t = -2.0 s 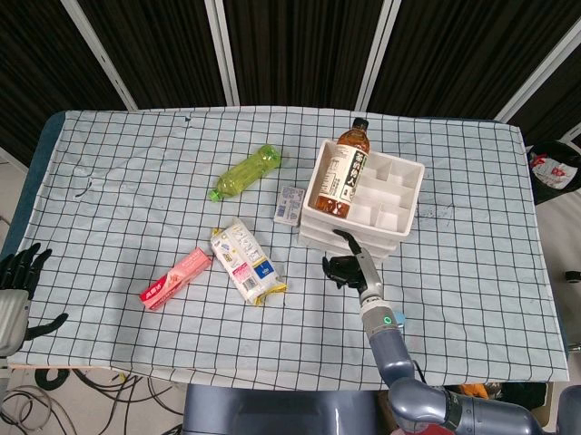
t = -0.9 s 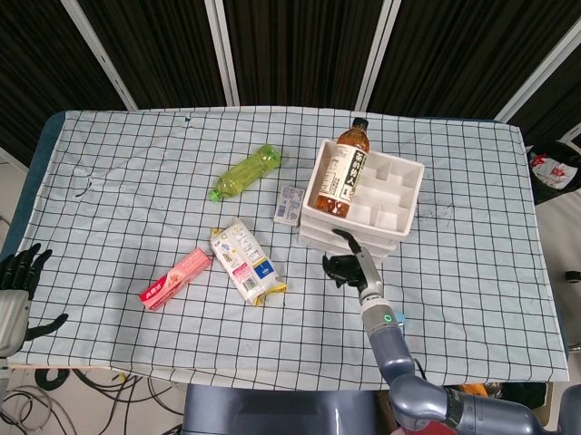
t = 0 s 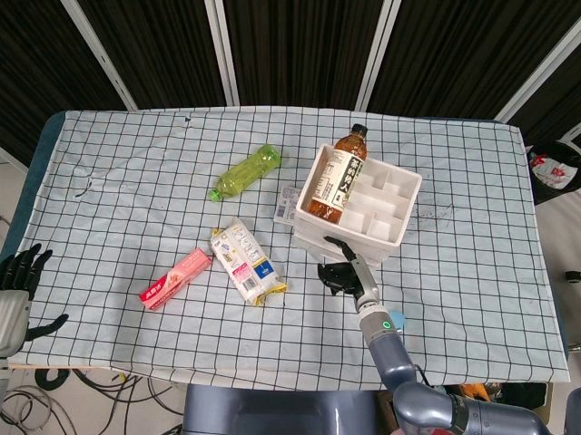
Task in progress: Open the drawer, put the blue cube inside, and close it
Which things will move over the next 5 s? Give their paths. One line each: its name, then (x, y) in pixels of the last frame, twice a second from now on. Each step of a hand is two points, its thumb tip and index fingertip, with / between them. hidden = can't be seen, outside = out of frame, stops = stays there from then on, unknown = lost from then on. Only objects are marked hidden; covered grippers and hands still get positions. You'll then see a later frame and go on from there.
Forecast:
clear plastic drawer: (352, 216) (348, 226) (348, 226) (348, 227) (348, 227) (346, 231) (343, 237) stops
right hand: (320, 264)/(324, 237) (316, 276)/(320, 249) (315, 291)/(323, 255) (321, 297)/(324, 259) (343, 278)/(347, 239) (349, 282)/(345, 260) (341, 293)/(346, 254) (341, 302)/(352, 250) (369, 301)/(381, 246) (432, 306)/(446, 254) (423, 336)/(426, 296)

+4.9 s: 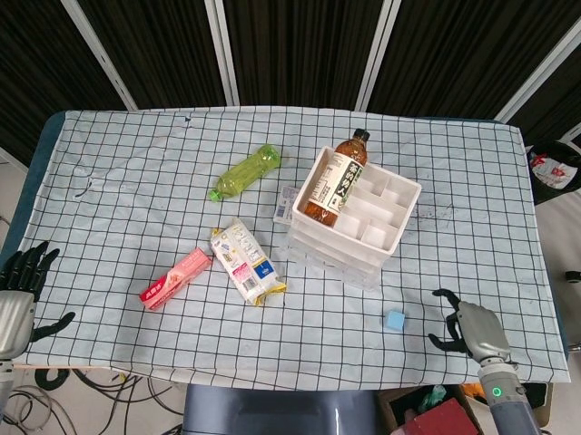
blue cube: (395, 321) (395, 321) (395, 321) (395, 320) (395, 319) (401, 296) (376, 282) (362, 266) (362, 264) (358, 265) (355, 266)
right hand: (429, 335)/(433, 293) (397, 339)/(399, 307) (390, 334)/(393, 304) (391, 327)/(396, 310) (391, 327)/(396, 309) (398, 306)/(402, 284) (373, 293)/(376, 270) (360, 276)/(363, 256) (360, 274)/(362, 253) (357, 277)/(363, 268) (347, 293)/(359, 302)

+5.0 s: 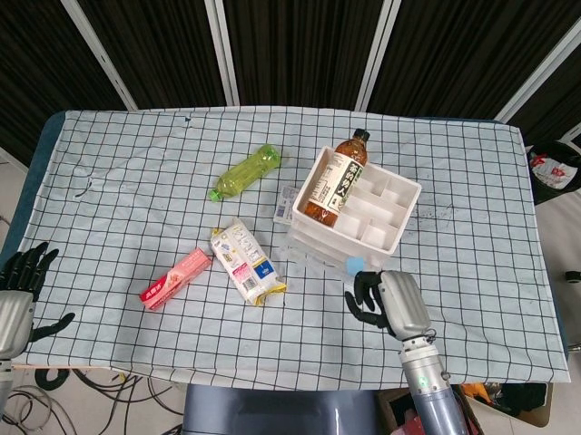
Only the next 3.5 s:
blue cube: (355, 266) (355, 266) (355, 266) (355, 266) (359, 261) (368, 248) hidden hidden
clear plastic drawer: (341, 239) (341, 239) (341, 239) (341, 239) (344, 235) (350, 224) (356, 214) (357, 212)
right hand: (347, 293)/(359, 302) (322, 322)/(335, 329) (299, 315)/(310, 322) (284, 309)/(296, 315) (287, 289)/(299, 296) (302, 270)/(312, 278) (315, 264)/(325, 272) (320, 264)/(329, 272)

